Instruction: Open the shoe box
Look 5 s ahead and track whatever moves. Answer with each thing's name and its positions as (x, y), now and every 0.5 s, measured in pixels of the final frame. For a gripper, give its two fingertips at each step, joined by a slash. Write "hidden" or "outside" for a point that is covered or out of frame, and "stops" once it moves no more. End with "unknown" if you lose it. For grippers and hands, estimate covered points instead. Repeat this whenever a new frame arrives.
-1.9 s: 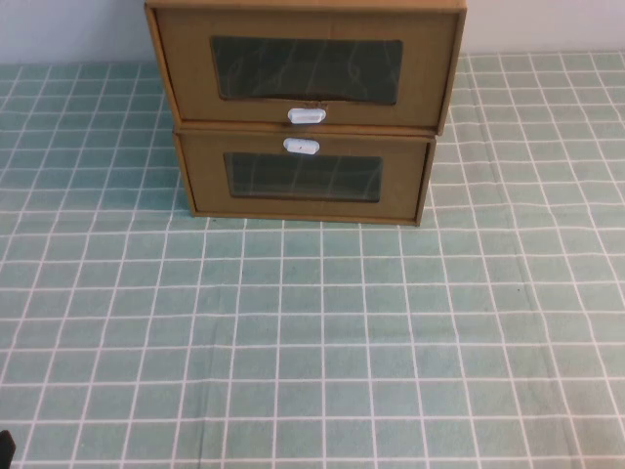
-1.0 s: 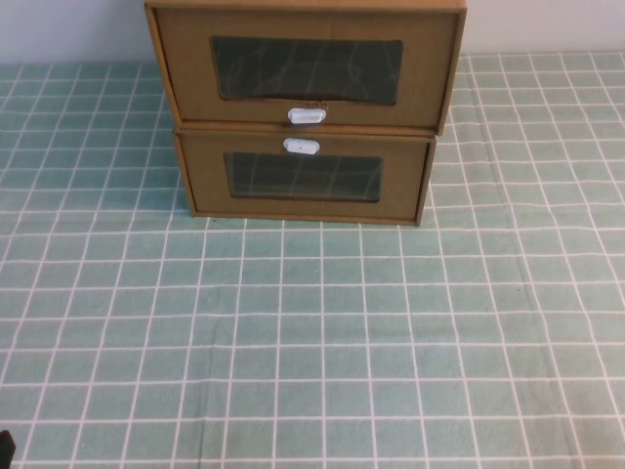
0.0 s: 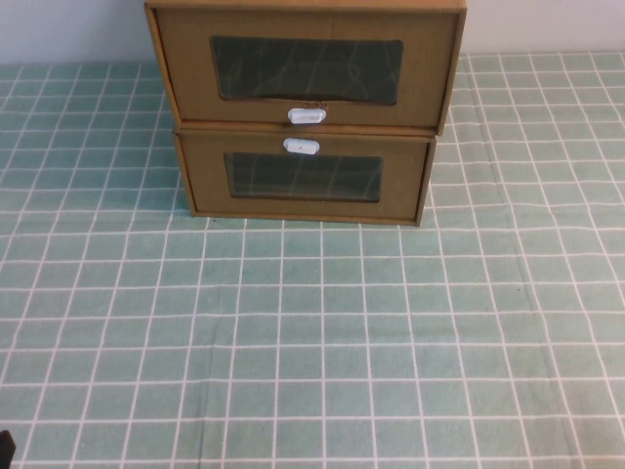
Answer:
left gripper: (5, 431)/(13, 444) (5, 431)/(13, 444) (5, 431)/(13, 444) outside outside outside outside outside outside outside (306, 0)/(295, 6)
right gripper: outside outside outside outside outside outside outside outside (524, 200)/(526, 181) (490, 223)/(489, 206) (459, 121)/(465, 107)

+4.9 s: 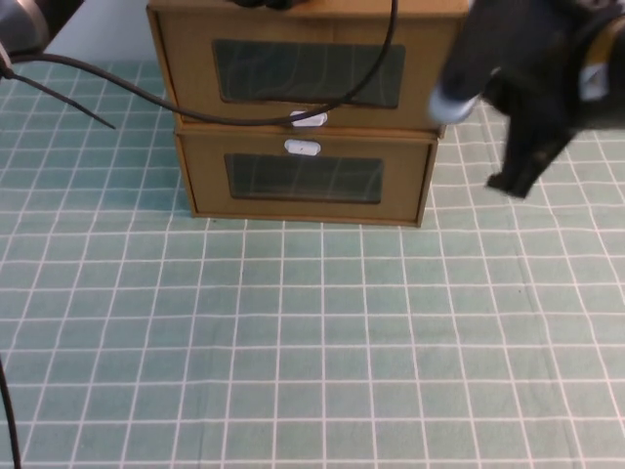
brown cardboard shoe box drawer with window: (309, 72) (309, 75) (312, 85) (314, 86) stops
left gripper: (303, 0)/(291, 6) (318, 0)/(311, 5) (331, 2)/(328, 14) (334, 3)/(331, 15) (336, 4)/(333, 16) (340, 3)/(335, 15) (342, 3)/(337, 15) (345, 3)/(341, 15) stops
right gripper: (485, 96)/(490, 81) (352, 223)/(365, 213) (293, 162)/(307, 150) (298, 150)/(310, 138) (303, 138)/(314, 126) (311, 135)/(321, 121) (312, 136)/(325, 119) (285, 162)/(299, 146) (281, 163)/(295, 148) (308, 134)/(320, 121) (311, 133)/(321, 122)

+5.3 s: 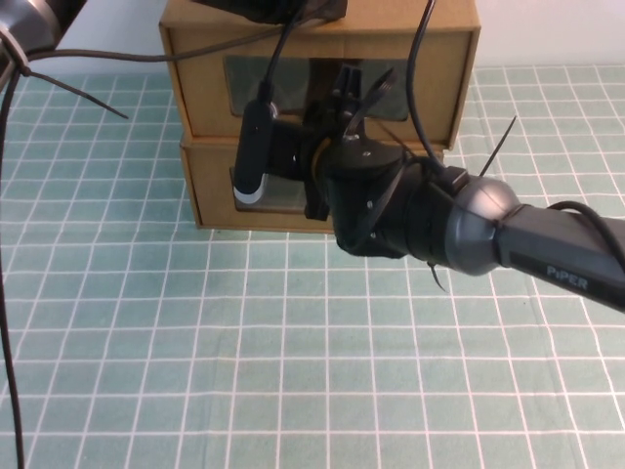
brown cardboard shoe box drawer with window: (318, 87) (322, 105) (318, 123) (313, 147) (308, 161) (303, 157) stops
left gripper: (347, 4)/(344, 17) (350, 11)/(346, 32) (347, 6)/(343, 27) (345, 4)/(341, 24) (345, 4)/(341, 23) outside outside outside outside outside outside
right gripper: (312, 133)/(321, 122) (313, 157)/(324, 145) (309, 191)/(320, 180) (304, 238)/(314, 227) (298, 268)/(310, 255) (291, 270)/(308, 249) (262, 289)/(316, 237) (347, 239)/(415, 171) outside outside outside

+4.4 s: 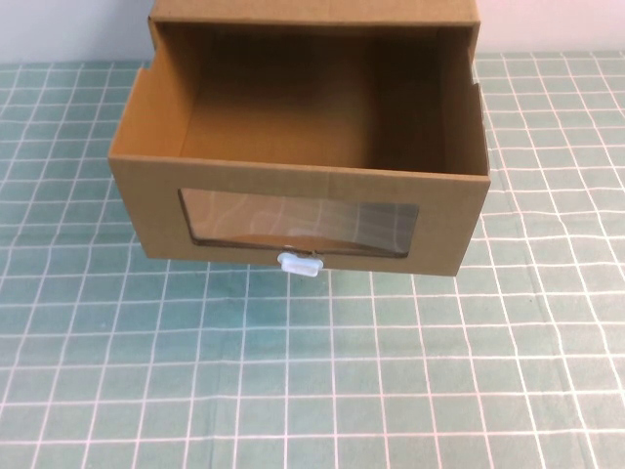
left gripper: outside outside outside (10, 428)/(24, 431) (30, 434)/(44, 439) stops

